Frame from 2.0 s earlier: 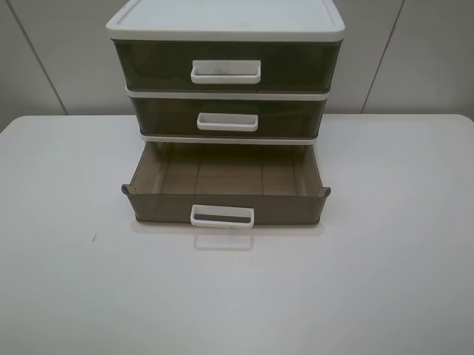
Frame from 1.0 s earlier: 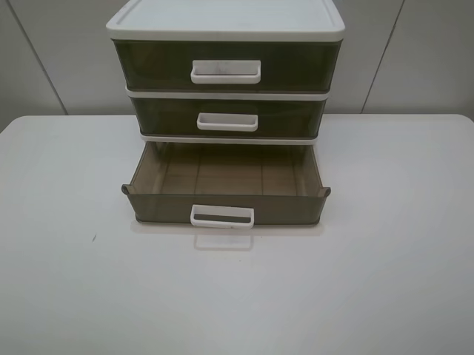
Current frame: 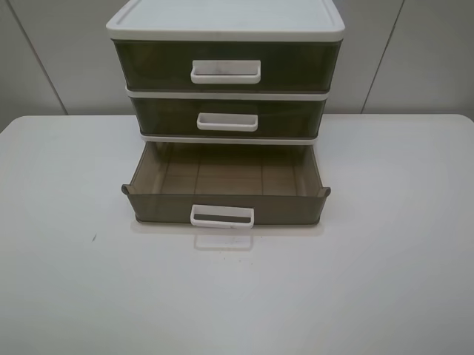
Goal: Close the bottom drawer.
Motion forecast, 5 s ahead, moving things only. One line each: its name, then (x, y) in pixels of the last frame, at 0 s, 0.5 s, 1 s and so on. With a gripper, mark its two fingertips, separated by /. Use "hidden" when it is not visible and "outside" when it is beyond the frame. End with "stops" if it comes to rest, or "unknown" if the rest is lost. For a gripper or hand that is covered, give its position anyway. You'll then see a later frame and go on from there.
translucent olive drawer with white handle: (226, 183) (226, 183) (226, 183) (226, 183) (226, 183) (226, 183) (226, 183) (226, 183) (226, 183) (229, 178) (228, 169)
black robot gripper: outside outside (351, 124)/(351, 108) (273, 166)/(267, 148) (254, 206)/(249, 172) (234, 246)/(230, 196) (218, 267)/(216, 209) (213, 260)/(213, 205) (219, 254)/(220, 202) (219, 239)/(228, 195) (205, 213)/(222, 179)

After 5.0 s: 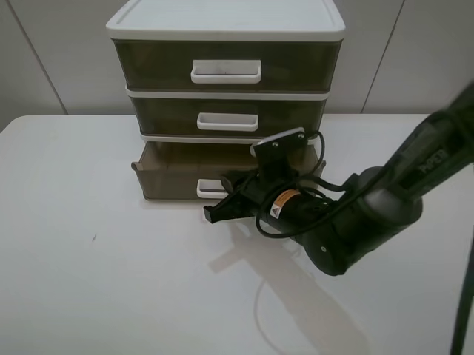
translucent olive drawer with white handle: (228, 169) (229, 163) (228, 158) stops
black robot gripper: (205, 213)/(222, 179) (203, 194)/(226, 165) (199, 181)/(225, 158) (197, 178)/(224, 156) (242, 173)/(261, 155) (298, 167)/(307, 154) (372, 158)/(375, 143) (443, 144)/(445, 128) outside outside outside

